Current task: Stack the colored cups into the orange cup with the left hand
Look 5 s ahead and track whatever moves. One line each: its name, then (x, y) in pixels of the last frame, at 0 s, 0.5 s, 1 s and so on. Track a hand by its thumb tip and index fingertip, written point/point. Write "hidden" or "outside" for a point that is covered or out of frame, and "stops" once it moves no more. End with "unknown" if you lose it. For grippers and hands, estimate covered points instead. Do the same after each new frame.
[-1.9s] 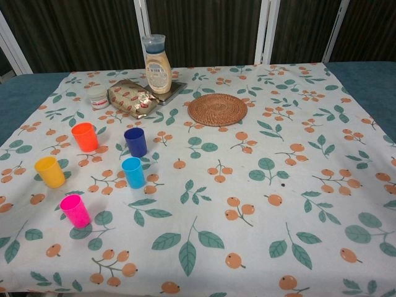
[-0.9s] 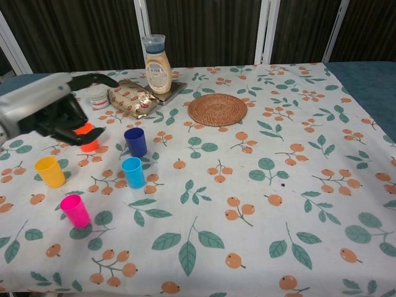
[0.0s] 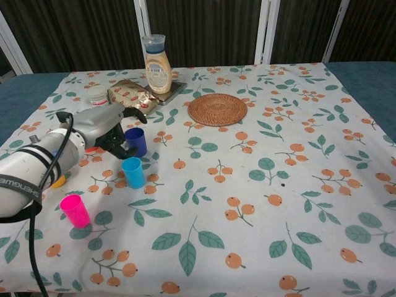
dark blue cup: (136, 142) (135, 143) (118, 113) (96, 117) (81, 122) (84, 132) (85, 135) stops
yellow cup: (50, 172) (50, 172) (50, 172) (50, 172) (50, 172) (50, 172) (50, 172) (49, 169) (61, 128) (83, 109) (78, 118)
five-fingered robot hand: (137, 148)/(147, 123) (134, 147)/(140, 131) (116, 117)/(122, 99) (94, 122)/(99, 104) (78, 128)/(86, 110) (64, 151)/(80, 115) (53, 172)/(70, 140) (48, 175)/(60, 156) (60, 133)/(69, 118) (84, 114)/(90, 100) (79, 122)/(85, 110)

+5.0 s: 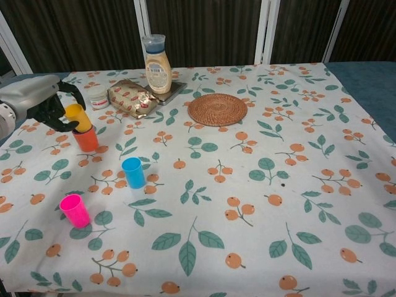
yellow cup: (78, 118) (83, 132) (84, 134) (84, 134) (84, 134) hidden (84, 134) stops
light blue cup: (134, 173) (134, 173) (134, 173) (134, 173) (134, 173) (126, 147) (80, 115) (74, 119) (82, 131) stops
five-fingered robot hand: (79, 122)/(85, 110) (90, 127)/(100, 87) (119, 161)/(135, 114) (133, 176)/(148, 143) (132, 177)/(142, 161) (125, 151)/(132, 136) (81, 119)/(86, 105) (75, 123)/(80, 109) (86, 127)/(94, 88) (60, 184)/(87, 123) (49, 231)/(79, 171)

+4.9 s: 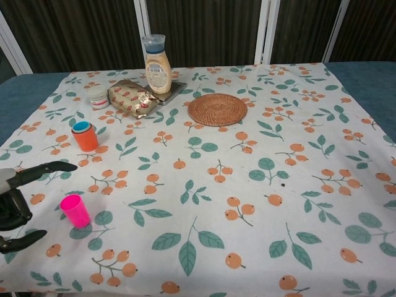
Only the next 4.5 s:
pink cup: (75, 211) (75, 211) (76, 212) (74, 209) (64, 155) (65, 114) (73, 115) (78, 122) (81, 128) (83, 132)
five-fingered robot hand: (46, 232)/(77, 168) (60, 226)/(84, 185) (72, 222)/(88, 199) (75, 217)/(86, 201) (68, 160)/(75, 147) (70, 116)/(73, 105) (79, 117)/(81, 107) outside outside outside

